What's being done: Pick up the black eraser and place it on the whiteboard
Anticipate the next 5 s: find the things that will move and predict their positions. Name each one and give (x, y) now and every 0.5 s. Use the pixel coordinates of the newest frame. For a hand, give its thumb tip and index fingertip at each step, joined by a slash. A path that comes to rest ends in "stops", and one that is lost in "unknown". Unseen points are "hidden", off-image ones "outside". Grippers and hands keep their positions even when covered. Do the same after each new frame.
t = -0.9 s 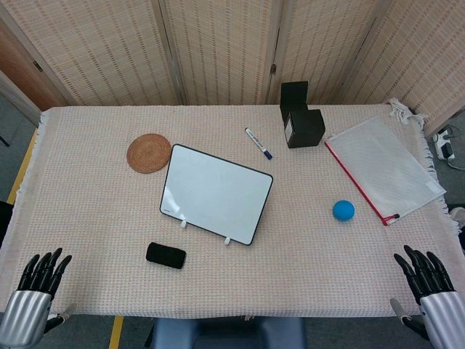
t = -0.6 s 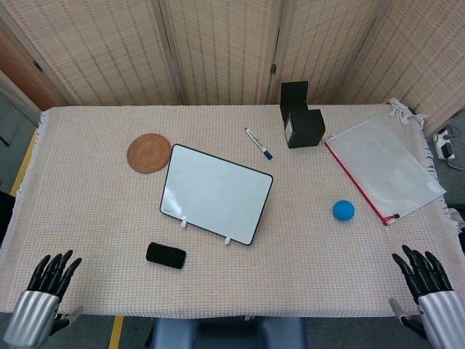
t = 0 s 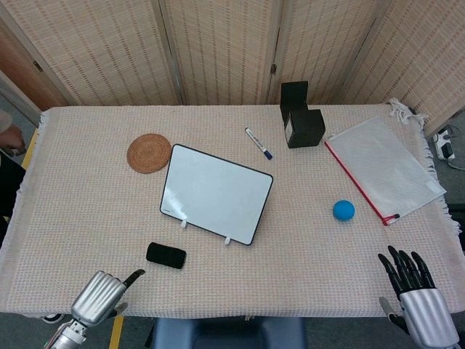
black eraser: (166, 255) (166, 255) (166, 255) (165, 257) (168, 255) (181, 233) (214, 217) (227, 209) (230, 205) stops
left robot hand: (126, 304)/(144, 271) (147, 284)/(165, 252) (158, 272)/(178, 244) (160, 268)/(176, 243) (163, 265)/(177, 240) (177, 244)/(187, 220) (209, 227)/(222, 208) (223, 218)/(238, 200) (226, 215)/(243, 195) (214, 225)/(230, 195) (163, 252)/(171, 213)
right robot hand: (381, 297)/(379, 254) (380, 293)/(377, 249) (383, 288)/(381, 244) (384, 287)/(383, 243) (384, 287)/(383, 242) (384, 289)/(382, 244) (391, 288)/(394, 242) (401, 286)/(406, 239) (402, 286)/(408, 240) (398, 288)/(403, 242) (390, 292)/(391, 247)

